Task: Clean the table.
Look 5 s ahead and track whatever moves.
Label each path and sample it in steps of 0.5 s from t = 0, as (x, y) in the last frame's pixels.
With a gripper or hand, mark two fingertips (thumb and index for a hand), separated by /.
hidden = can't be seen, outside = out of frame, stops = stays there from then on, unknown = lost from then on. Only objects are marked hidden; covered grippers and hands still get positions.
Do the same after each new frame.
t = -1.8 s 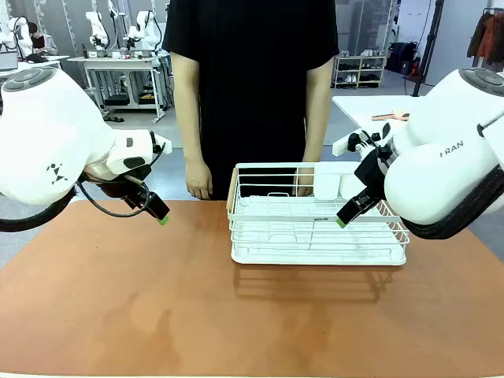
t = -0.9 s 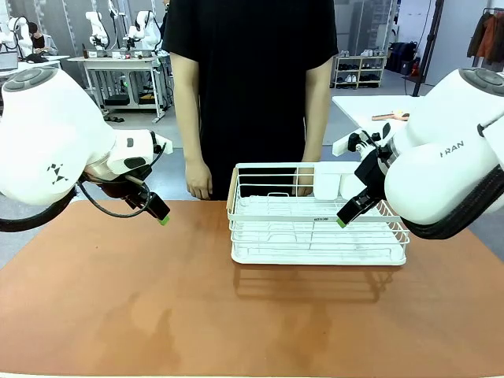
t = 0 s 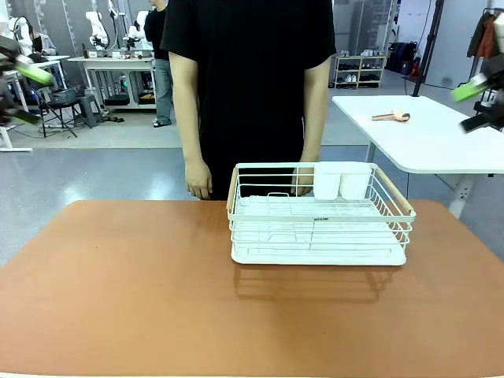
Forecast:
pink-handled lint roller: (394, 117) (394, 117) (394, 117) (394, 117) (394, 117) (394, 117) (394, 117) (394, 117) (394, 117) (395, 114) (367, 103)
hand on the left: (211, 192)/(207, 198) (211, 191)/(207, 198) (210, 191)/(206, 198) (206, 194)/(202, 200) (205, 196)/(200, 203) (224, 195)/(218, 202) (272, 187)/(265, 195) (310, 178)/(302, 187) (302, 176)/(295, 183) (307, 171)/(299, 180) (312, 150)/(310, 158)
hand on the right: (292, 190)/(297, 196) (292, 189)/(297, 195) (291, 188)/(296, 195) (286, 182)/(291, 188) (283, 175)/(288, 180) (291, 166)/(296, 171) (320, 150)/(327, 153) (360, 117)/(369, 117) (368, 117)/(377, 117) (376, 113)/(383, 116) (363, 102)/(369, 107)
robot's left gripper: (37, 76)/(34, 117) outside outside outside stops
robot's right gripper: (465, 129)/(460, 98) outside outside stops

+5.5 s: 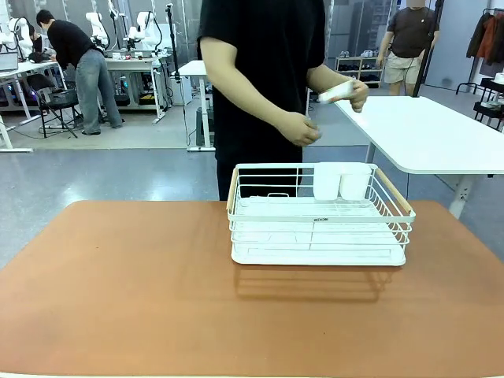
pink-handled lint roller: (340, 92) (308, 109) (276, 126) (331, 126) (396, 131) (398, 132) (388, 132) (381, 131) (383, 131) (386, 132) (389, 132)
hand on the left: (317, 128)/(320, 136) (285, 127)/(288, 135) (254, 126)/(256, 135) (262, 150)/(257, 158) (211, 187)/(206, 194) (216, 191)/(212, 197) stops
hand on the right: (349, 90)/(355, 98) (314, 106)/(317, 116) (280, 121)/(278, 134) (335, 120)/(332, 132) (406, 119)/(394, 136) (411, 120)/(396, 139) (399, 120)/(387, 137) (391, 119)/(380, 137) (394, 119)/(382, 137) (396, 119)/(384, 137) (399, 120)/(387, 138)
robot's right gripper: outside outside outside outside outside outside (489, 140)/(479, 92) (435, 142)/(422, 99) (422, 145)/(410, 103) (419, 143)/(407, 102) (415, 138)/(406, 108)

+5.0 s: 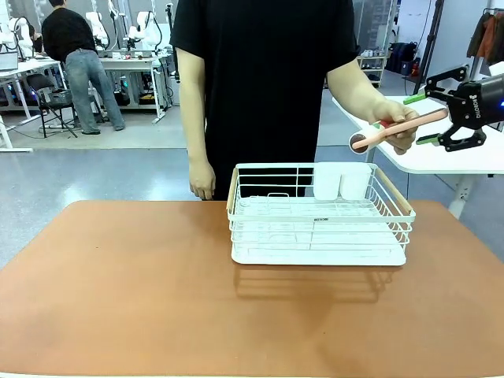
white wire dish rack: (320, 216) (320, 216) (320, 216) (320, 216) (320, 216) (319, 215) (316, 209) (295, 191) (260, 169) (216, 152) (208, 145)
pink-handled lint roller: (389, 132) (388, 131) (388, 131) (388, 132) (388, 132) (388, 132) (388, 132) (401, 129) (419, 138) (426, 156) (416, 165)
hand on the left: (213, 192)/(209, 199) (214, 192)/(209, 199) (214, 192)/(210, 199) (214, 193)/(210, 200) (219, 194)/(217, 202) (229, 196)/(225, 210) (238, 191)/(224, 209) (226, 174)/(208, 188) (201, 157)/(184, 169) (171, 147)/(156, 160) (160, 144)/(148, 156)
hand on the right: (399, 120)/(387, 138) (397, 118)/(386, 137) (397, 118)/(386, 137) (404, 137)/(395, 153) (401, 171)/(403, 183) (389, 192)/(400, 206) (375, 193)/(389, 206) (352, 181)/(367, 191) (323, 165)/(338, 178) (284, 150)/(298, 171) (267, 138)/(282, 154)
robot's right gripper: (415, 138)/(406, 108) (409, 127)/(406, 119) (409, 128)/(406, 119) (409, 129)/(406, 120) (409, 129)/(406, 120) (409, 129)/(406, 120) (409, 129)/(406, 120) (412, 129)/(409, 120) (459, 137)/(453, 129) (444, 144)/(438, 139) (447, 142)/(441, 137)

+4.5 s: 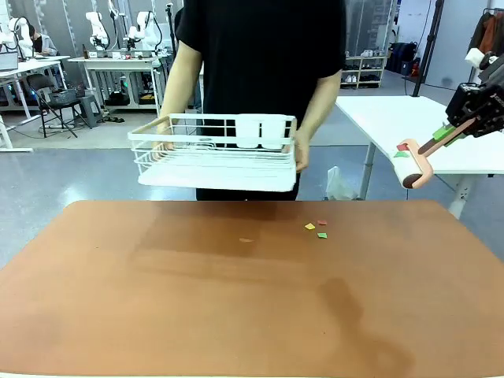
white wire dish rack: (216, 152) (208, 145) (213, 137) (235, 141) (240, 140) stops
pink-handled lint roller: (426, 156) (416, 165) (391, 189) (374, 205) (373, 205) (371, 206) (366, 212) (357, 217) (326, 217) (296, 218) (289, 218)
yellow paper scrap: (310, 226) (310, 226) (310, 226) (310, 226) (310, 226) (310, 226) (310, 226) (310, 226) hidden (276, 216) (273, 216)
hand on the left: (171, 147)/(156, 160) (160, 144)/(148, 156) (163, 135)/(150, 147) (184, 135)/(173, 147) (191, 134)/(179, 145) (194, 133)/(182, 144) stops
hand on the right: (284, 150)/(298, 171) (267, 138)/(282, 154) (268, 134)/(281, 146) (288, 135)/(300, 148) (293, 136)/(305, 149) stops
robot's right gripper: (444, 144)/(438, 139) (447, 142)/(441, 137) (408, 178)/(402, 174) (391, 194)/(385, 190) (386, 193)/(381, 189) (388, 195)/(382, 191) (381, 202)/(376, 198) (378, 207)/(373, 203) (357, 209)/(352, 205) (309, 211)/(304, 206) (303, 211)/(298, 206)

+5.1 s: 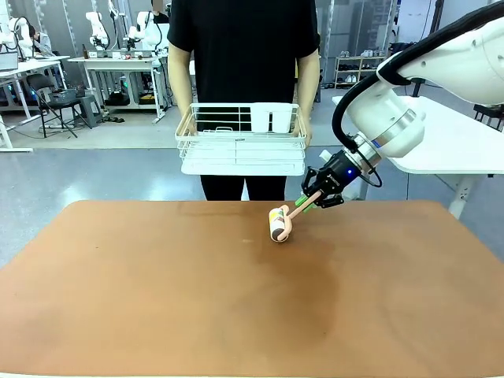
white wire dish rack: (242, 139) (245, 139) (248, 139) (252, 140) (254, 141) (263, 140) (268, 142) (260, 159) (250, 185) (249, 210) (250, 216)
pink-handled lint roller: (288, 218) (292, 211) (300, 192) (410, 204) (459, 222) (456, 218) stops
yellow paper scrap: (272, 216) (275, 207) (282, 189) (388, 210) (435, 228) (432, 223) stops
red paper scrap: hidden hidden hidden (405, 209) (452, 229) (449, 224) stops
hand on the left: (195, 132)/(184, 144) (198, 133)/(186, 145) (200, 132)/(188, 143) (202, 132)/(190, 144) (203, 134)/(191, 146) (213, 132)/(201, 143) (219, 133)/(206, 145) (207, 149)/(195, 161) (188, 175)/(176, 188) (173, 188)/(164, 199) (174, 184)/(166, 192)
hand on the right: (294, 134)/(306, 147) (296, 134)/(309, 147) (300, 135)/(312, 148) (305, 135)/(317, 148) (307, 135)/(319, 149) (317, 133)/(327, 147) (321, 137)/(332, 149) (318, 150)/(329, 161) (315, 174)/(326, 187) (327, 192)/(339, 204) (332, 189)/(341, 199)
robot's right gripper: (302, 211)/(297, 206) (306, 198)/(301, 193) (317, 185)/(312, 180) (417, 189)/(409, 185) (475, 203)/(464, 202) (471, 197)/(460, 195) stops

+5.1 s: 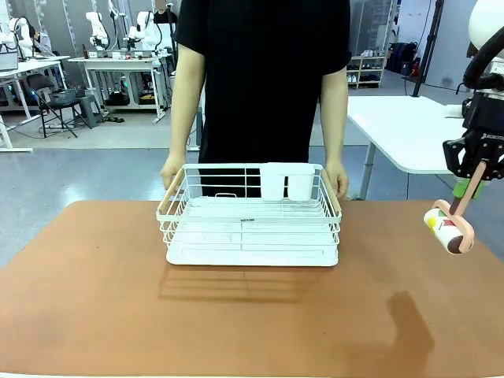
pink-handled lint roller: (455, 216) (455, 216) (455, 216) (443, 212) (427, 207) (412, 202) (407, 210) (406, 215) (407, 217) (408, 221) (409, 232)
red paper scrap: (448, 223) (448, 223) (448, 223) (436, 219) (421, 213) (406, 208) (401, 215) stops
hand on the left: (176, 182)/(168, 190) (199, 185)/(197, 192) (213, 187)/(210, 195) (211, 188)/(208, 196) (206, 189)/(202, 196) (201, 190)/(197, 197) (203, 190)/(199, 197) (205, 190)/(201, 197) stops
hand on the right: (332, 187)/(340, 198) (330, 189)/(336, 198) (316, 187)/(320, 195) (308, 186)/(313, 194) (303, 185)/(307, 193) stops
robot's right gripper: (471, 197)/(460, 196) (471, 197)/(460, 196) (471, 197)/(460, 196) (448, 184)/(438, 180) (435, 178)/(430, 173) (425, 194)/(421, 188) (416, 203)/(414, 197) (416, 207)/(413, 200) (422, 214)/(415, 192) (436, 217)/(426, 192) (441, 217)/(430, 192)

